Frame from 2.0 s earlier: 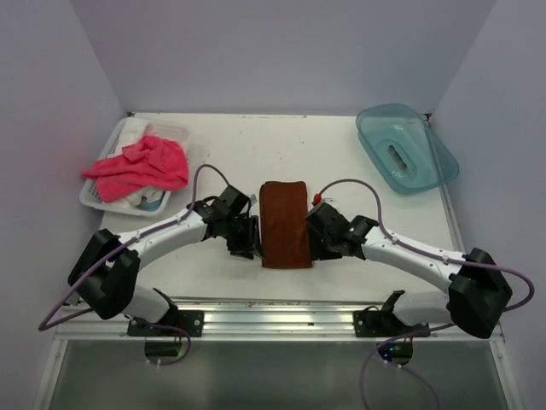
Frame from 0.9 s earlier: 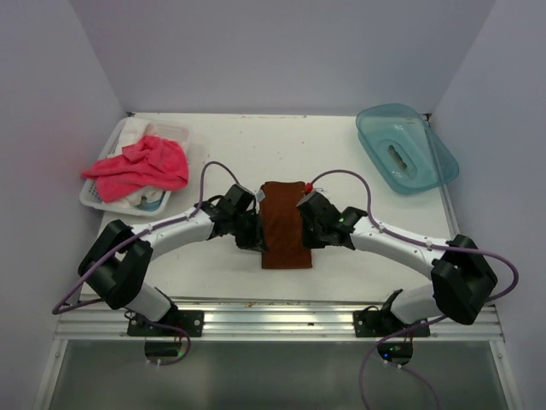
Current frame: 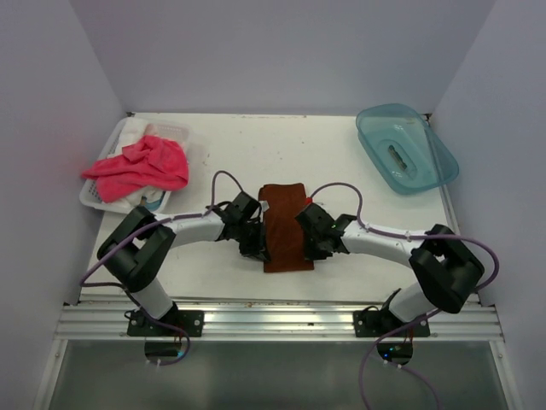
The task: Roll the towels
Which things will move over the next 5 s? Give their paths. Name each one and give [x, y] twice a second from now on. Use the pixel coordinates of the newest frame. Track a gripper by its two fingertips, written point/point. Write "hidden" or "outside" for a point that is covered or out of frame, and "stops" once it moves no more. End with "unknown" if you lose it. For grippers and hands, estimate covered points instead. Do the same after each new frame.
robot's left gripper: [269, 260]/[269, 260] [265, 247]/[266, 247] [254, 272]/[263, 272] [262, 272]/[265, 272] [264, 272]/[264, 272] [264, 271]/[264, 271] [269, 258]/[269, 258] [270, 240]/[270, 240] [268, 238]/[268, 238] [264, 260]/[264, 260] [264, 259]/[264, 259]
robot's right gripper: [307, 258]/[307, 258] [313, 251]/[316, 251] [312, 264]/[321, 263] [306, 267]/[314, 265] [307, 268]/[312, 267] [308, 268]/[310, 267] [312, 261]/[312, 261] [308, 245]/[309, 245] [309, 244]/[310, 244] [308, 247]/[311, 247] [305, 252]/[305, 252]

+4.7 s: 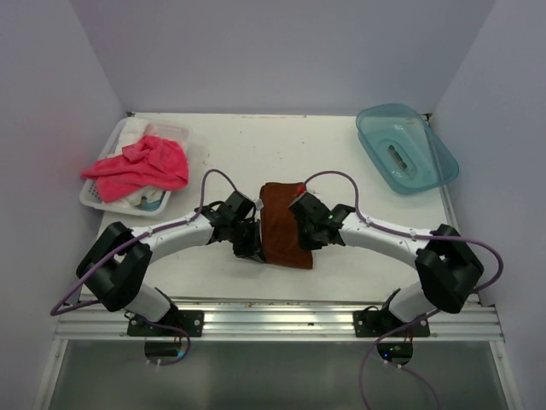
brown towel: [286, 225] [286, 225] [286, 225] [285, 223] [284, 218] [285, 215] stops
robot's left gripper: [264, 260]/[264, 260] [264, 259]/[264, 259] [264, 259]/[264, 259] [264, 258]/[264, 258] [269, 240]/[269, 240] [265, 231]/[265, 231] [266, 228]/[266, 228] [267, 227]/[267, 227] [268, 224]/[268, 224] [264, 220]/[272, 218] [273, 221]/[274, 220]
robot's right gripper: [302, 247]/[302, 247] [306, 248]/[311, 248] [309, 268]/[317, 267] [309, 265]/[309, 265] [307, 246]/[307, 246] [307, 234]/[307, 234] [306, 229]/[313, 229] [300, 224]/[303, 223] [296, 222]/[298, 221] stops

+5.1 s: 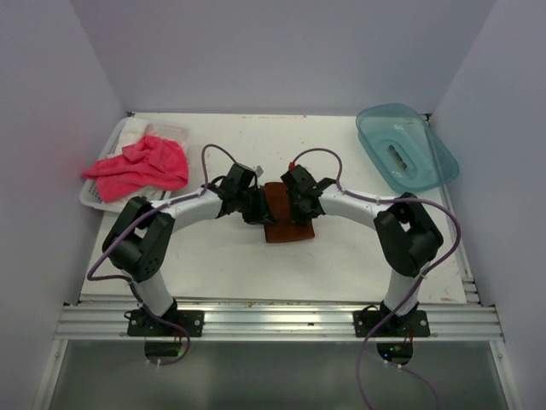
brown towel: [288, 213] [288, 213] [285, 216] [282, 219] [282, 220] [282, 220] [281, 219] [281, 218] [284, 224] [288, 235] [288, 235]
robot's left gripper: [274, 222]/[275, 222] [273, 227]/[274, 227] [276, 236]/[277, 235] [278, 240]/[279, 240] [283, 221]/[299, 226] [294, 237]/[308, 250] [287, 236]/[301, 248] [290, 236]/[294, 239] [297, 240]/[297, 241] [300, 251]/[300, 251] [300, 251]/[301, 251]
robot's right gripper: [295, 221]/[296, 220] [301, 217]/[303, 216] [298, 214]/[299, 214] [294, 200]/[304, 198] [323, 218]/[331, 219] [341, 217]/[350, 219] [342, 218]/[351, 220] [342, 218]/[351, 221] [337, 214]/[345, 216] [313, 219]/[323, 220] [312, 229]/[312, 229]

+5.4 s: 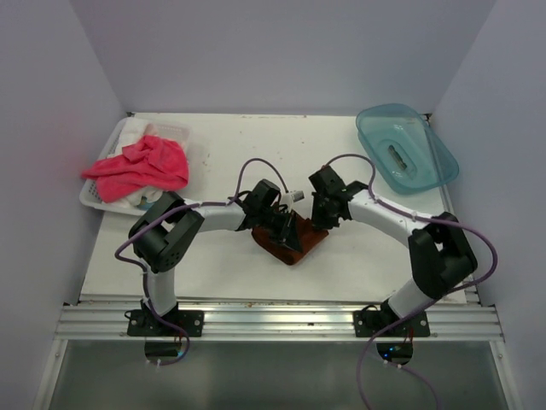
robot's left gripper: [300, 251]/[301, 251] [301, 251]/[302, 251] [300, 252]/[300, 252] [299, 252]/[299, 252] [289, 239]/[302, 245] [298, 240]/[313, 251] [299, 245]/[307, 250] [299, 248]/[299, 248] [301, 255]/[301, 256] [299, 254]/[299, 254] [297, 254]/[297, 254]
robot's right gripper: [314, 227]/[316, 227] [312, 229]/[331, 235] [310, 235]/[319, 239] [312, 236]/[315, 238] [317, 236]/[318, 236] [318, 235]/[319, 236] [317, 233]/[318, 233] [315, 226]/[328, 232] [319, 223]/[326, 223] [322, 236]/[322, 236] [310, 238]/[310, 238]

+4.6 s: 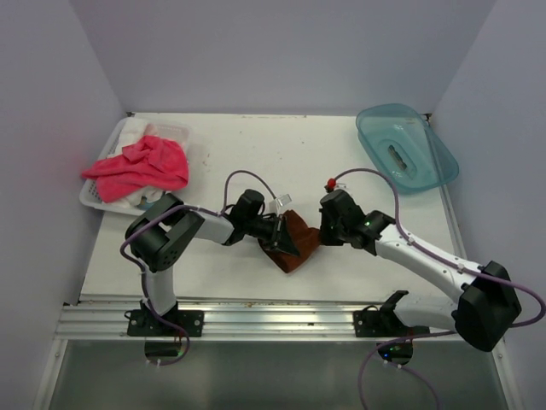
brown towel: [292, 241] [291, 241] [290, 241] [289, 238] [289, 238] [289, 238] [290, 238] [290, 238] [292, 239] [294, 240] [301, 248]
robot's left gripper: [298, 254]/[298, 254] [297, 254]/[297, 254] [294, 253]/[295, 253] [277, 247]/[287, 248] [281, 238]/[289, 244] [289, 242]/[297, 251] [288, 242]/[297, 252] [291, 242]/[301, 254] [287, 244]/[297, 256] [291, 246]/[296, 251] [296, 251]/[299, 254]
robot's right gripper: [320, 238]/[320, 238] [309, 237]/[309, 237] [307, 237]/[307, 237] [306, 235]/[306, 235] [306, 234]/[306, 234] [307, 234]/[307, 234] [307, 234]/[307, 234] [307, 233]/[307, 233] [307, 233]/[307, 233] [312, 228]/[314, 229] [316, 221]/[333, 224]

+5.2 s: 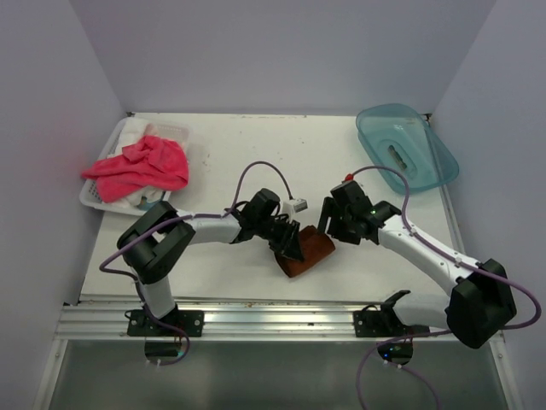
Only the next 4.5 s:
robot's left gripper: [300, 258]/[303, 260] [304, 261]/[307, 262] [305, 261]/[308, 261] [294, 243]/[309, 249] [293, 246]/[310, 261] [293, 241]/[309, 256] [297, 241]/[311, 255] [304, 245]/[305, 247] [298, 241]/[299, 241] [299, 247]/[300, 247]
robot's right gripper: [318, 232]/[339, 238] [317, 245]/[338, 256] [314, 247]/[323, 253] [310, 238]/[318, 242] [311, 236]/[319, 240] [316, 231]/[324, 235] [316, 228]/[323, 233] [310, 223]/[329, 234] [319, 212]/[339, 224] [312, 224]/[333, 233]

